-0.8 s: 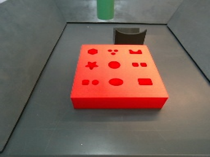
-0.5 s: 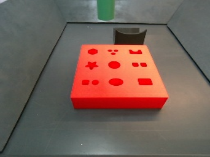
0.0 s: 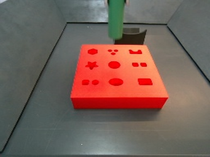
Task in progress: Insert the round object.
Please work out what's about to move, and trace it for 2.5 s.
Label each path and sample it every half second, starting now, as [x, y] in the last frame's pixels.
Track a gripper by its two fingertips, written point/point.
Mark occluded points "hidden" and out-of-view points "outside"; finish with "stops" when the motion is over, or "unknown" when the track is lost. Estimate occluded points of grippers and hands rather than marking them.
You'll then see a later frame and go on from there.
green cylinder peg: [116, 16] [120, 33] [116, 43] [113, 53] [112, 63] [112, 64]
red block with shaped holes: [117, 77] [117, 77] [116, 77] [114, 77] stops
gripper: [125, 1]/[106, 2] [128, 29]/[113, 29] [125, 43]/[111, 42] [119, 50]/[106, 49] [118, 61]/[105, 60] [118, 62]/[105, 61]

